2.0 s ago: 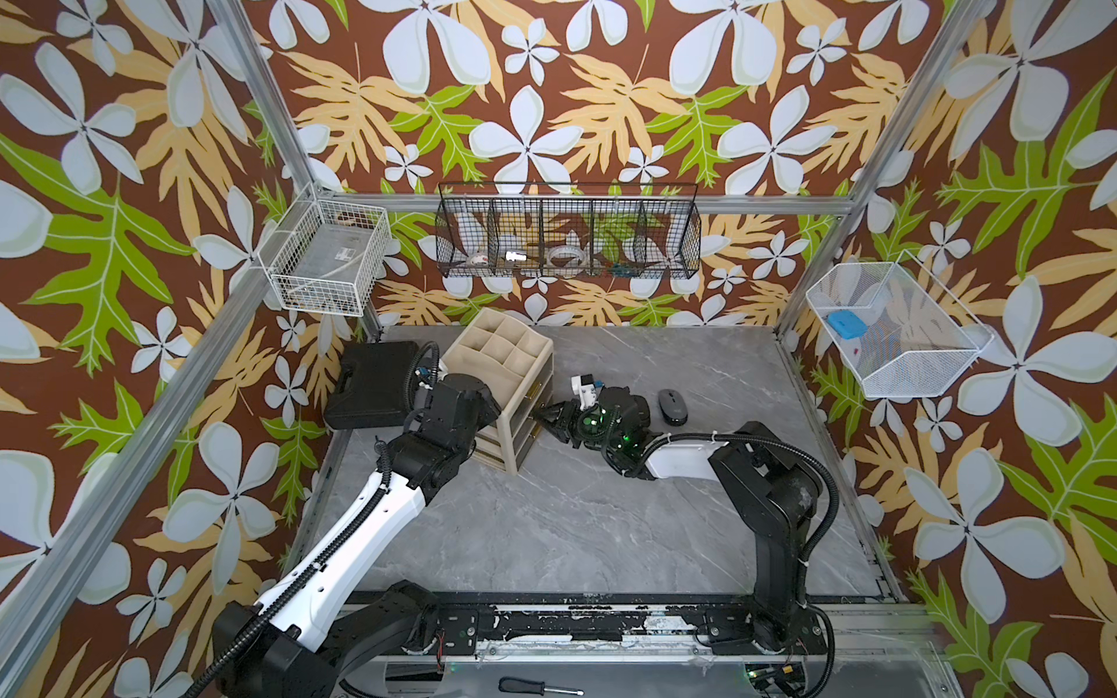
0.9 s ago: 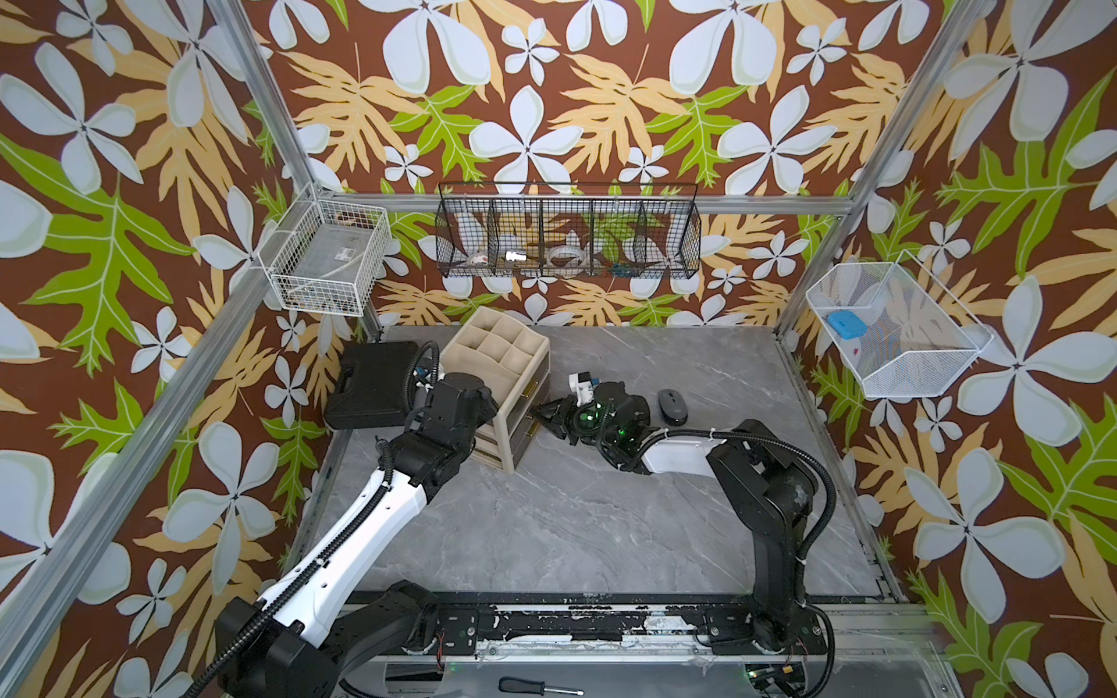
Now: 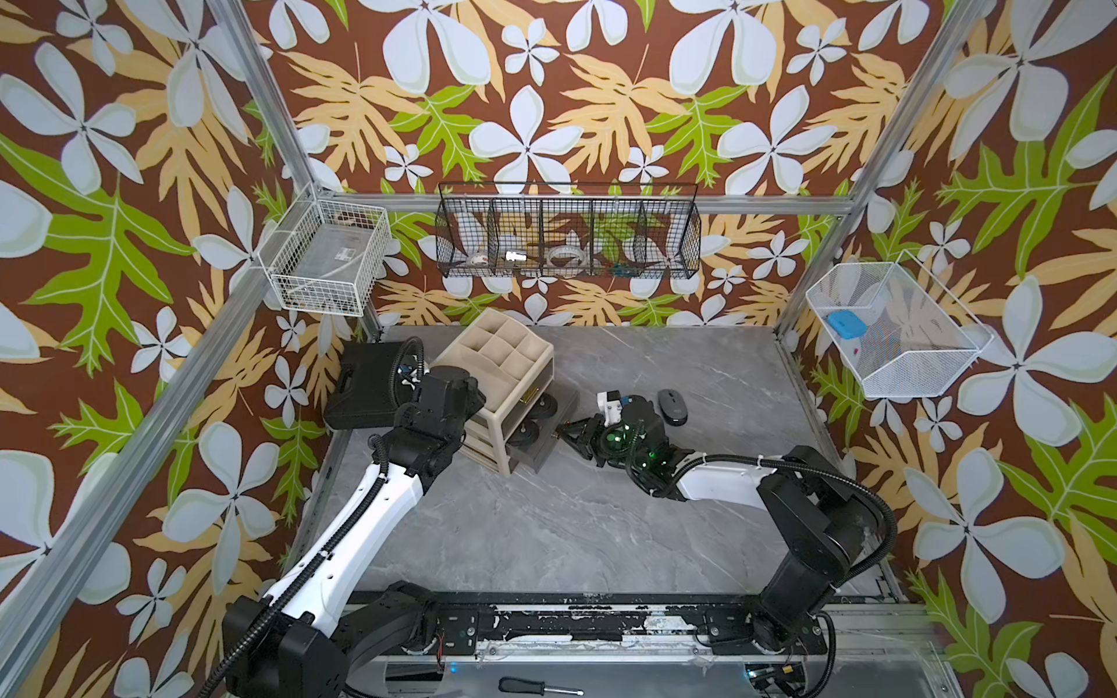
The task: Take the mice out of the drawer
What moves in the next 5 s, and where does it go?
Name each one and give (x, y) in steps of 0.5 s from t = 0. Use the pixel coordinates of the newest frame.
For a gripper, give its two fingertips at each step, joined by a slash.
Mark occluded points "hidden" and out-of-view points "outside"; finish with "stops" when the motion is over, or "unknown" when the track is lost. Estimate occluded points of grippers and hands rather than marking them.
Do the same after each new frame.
robot's left gripper: (445, 399)/(467, 380) (442, 399)/(463, 380) (442, 400)/(465, 380) (436, 387)/(468, 366) (450, 415)/(484, 399) (451, 418)/(485, 403) (448, 418)/(482, 401) stops
robot's right gripper: (557, 429)/(559, 432) (574, 443)/(576, 445) (576, 447)/(581, 453) (573, 417)/(588, 422) (544, 429)/(562, 416) (543, 444)/(556, 421) (539, 460)/(550, 426) (534, 464)/(542, 428) (532, 466)/(538, 434) (527, 465)/(534, 435) (531, 455)/(539, 432)

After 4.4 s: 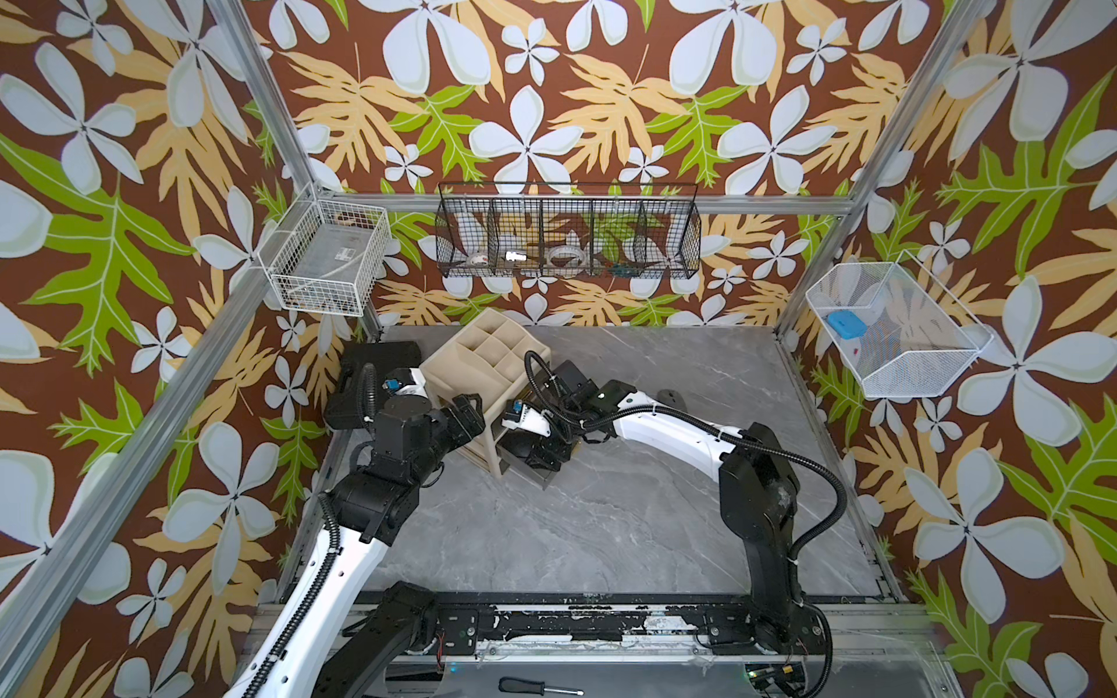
black computer mouse: (522, 443) (522, 441) (522, 441) (516, 440) (513, 438) (514, 437) (532, 427) (557, 412) (581, 403) (598, 407) (603, 410)
robot's right gripper: (528, 466)/(534, 435) (529, 457)/(537, 433) (525, 456)/(538, 432) (517, 453)/(530, 429) (521, 461)/(531, 435) (519, 457)/(527, 435) (522, 450)/(532, 430) (534, 436)/(547, 418) (591, 413)/(610, 404) (603, 414)/(624, 412) (596, 414)/(617, 414)

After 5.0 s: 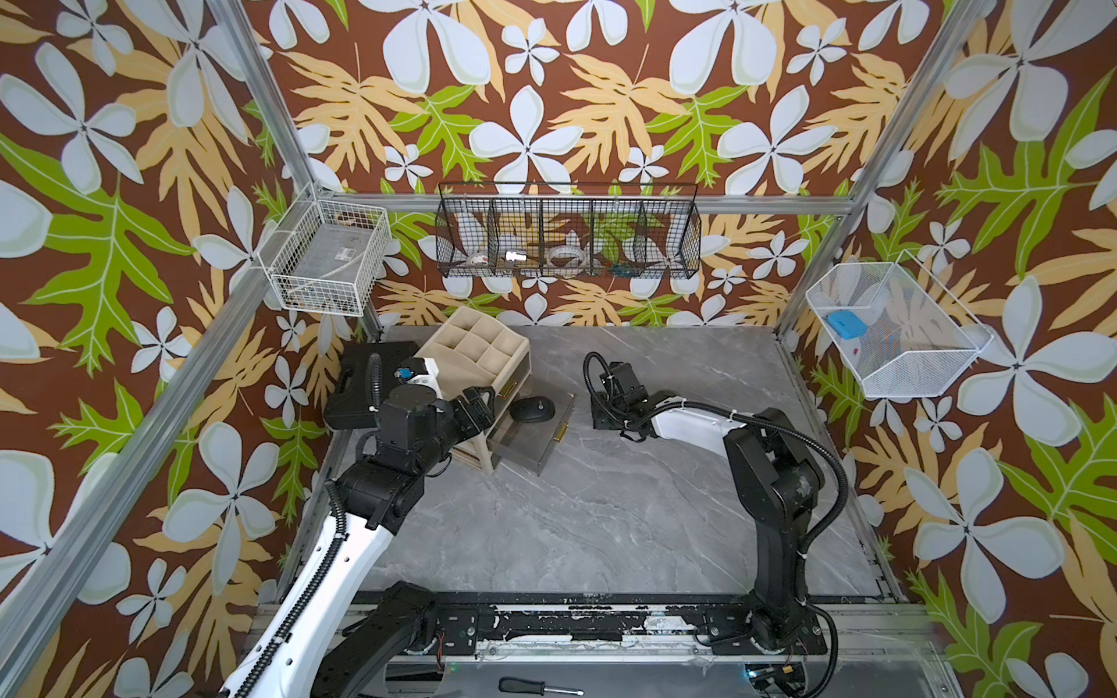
black computer mouse: (532, 410) (532, 410) (532, 410) (532, 410) (532, 410) (531, 409) (528, 426) stops
robot's left gripper: (460, 405)/(492, 390) (460, 403)/(492, 387) (450, 398)/(485, 381) (450, 400)/(483, 381) (450, 399)/(483, 379) (451, 399)/(484, 379) (452, 402)/(483, 380) (452, 401)/(482, 379) (449, 401)/(474, 382) (448, 396)/(466, 379) (448, 392)/(464, 377)
robot's right gripper: (595, 414)/(616, 414) (590, 412)/(618, 413) (593, 381)/(622, 377) (555, 402)/(571, 383) (535, 407)/(548, 389) (530, 413)/(543, 395) (525, 431)/(537, 411) (526, 435)/(538, 406) (529, 448)/(532, 413) (526, 448)/(524, 414) (518, 449)/(515, 420)

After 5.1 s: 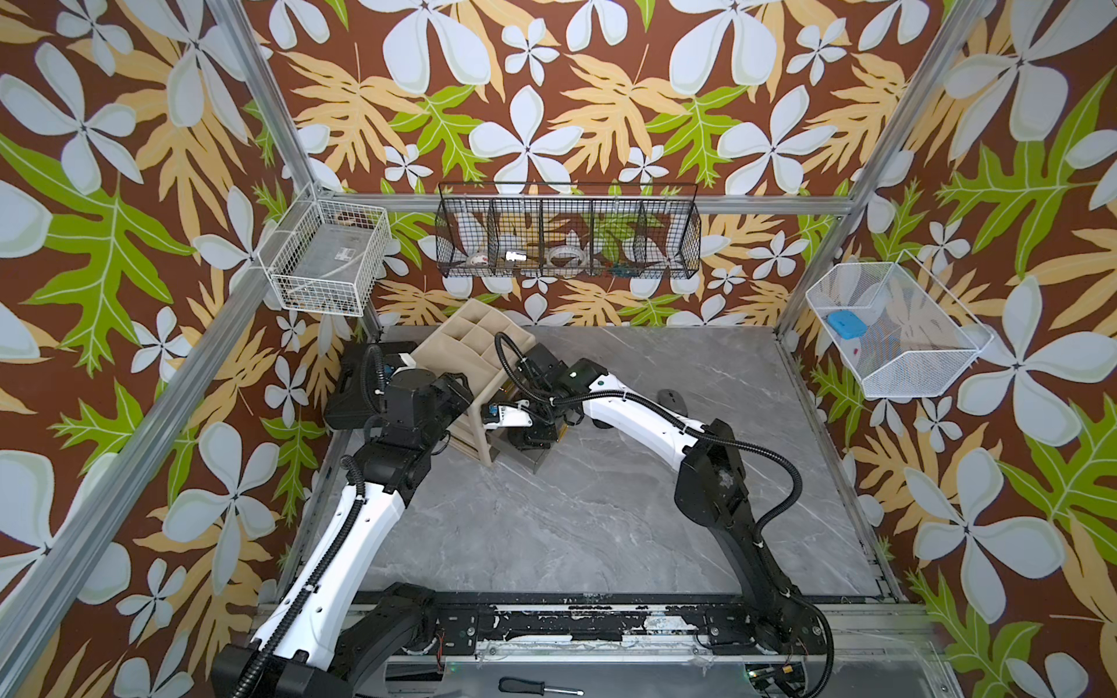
beige desk organizer: (471, 380) (471, 376) (470, 375) (469, 375) (470, 375) (471, 375) (471, 375) (481, 376) (494, 387) stops
translucent grey drawer: (529, 428) (523, 428) (520, 428) (520, 428) (521, 427) (521, 426) (522, 426) (546, 410) (564, 410) stops
black computer mouse: (525, 435) (522, 432) (522, 427) (523, 426) (524, 426) (524, 426) (524, 426) (546, 411) (565, 417) (564, 421) (562, 401)
robot's left gripper: (447, 391)/(463, 376) (446, 388)/(462, 373) (445, 387)/(461, 372) (443, 383)/(459, 367) (403, 332)/(435, 313) (404, 314)/(443, 312) (415, 332)/(441, 334) (438, 351)/(447, 351) (453, 376)/(457, 376) stops
robot's right gripper: (517, 451)/(514, 423) (513, 449)/(510, 424) (512, 436)/(511, 415) (508, 425)/(513, 395) (509, 405)/(529, 383) (521, 401)/(549, 384) (526, 395)/(555, 378) (538, 403)/(561, 393) (564, 411)/(577, 410) (555, 426)/(563, 427) (546, 403)/(554, 404)

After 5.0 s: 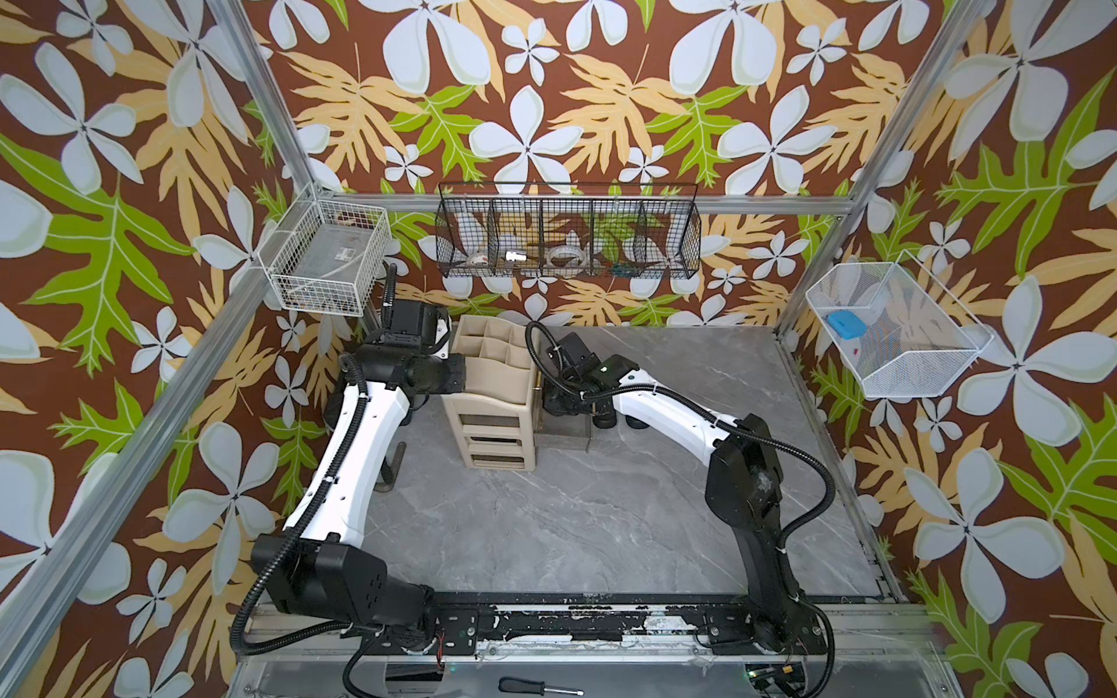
robot's right gripper: (546, 403)/(554, 404) (554, 376)/(568, 376) (553, 382)/(571, 380) (555, 406)/(575, 405) (556, 409)/(579, 402) (555, 423)/(571, 406) (549, 417)/(563, 401) (549, 406)/(566, 396) (545, 405)/(563, 396) (553, 418)/(569, 401) (553, 403)/(568, 386)

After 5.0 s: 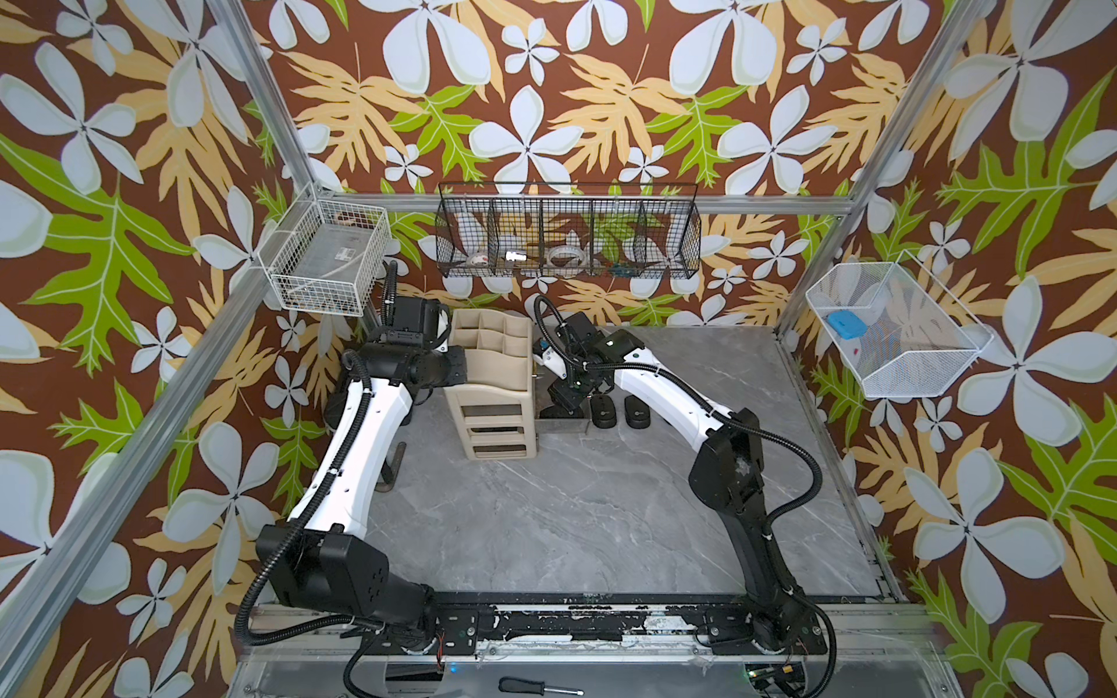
robot's right gripper: (553, 403)/(568, 386) (546, 395)/(554, 394) (550, 414)/(555, 413) (552, 406)/(557, 406) (550, 392)/(555, 392) (547, 418)/(552, 418) (557, 390)/(560, 390) (552, 411)/(554, 410) (551, 422)/(552, 422) (562, 390)/(564, 390) (555, 390)/(571, 388)

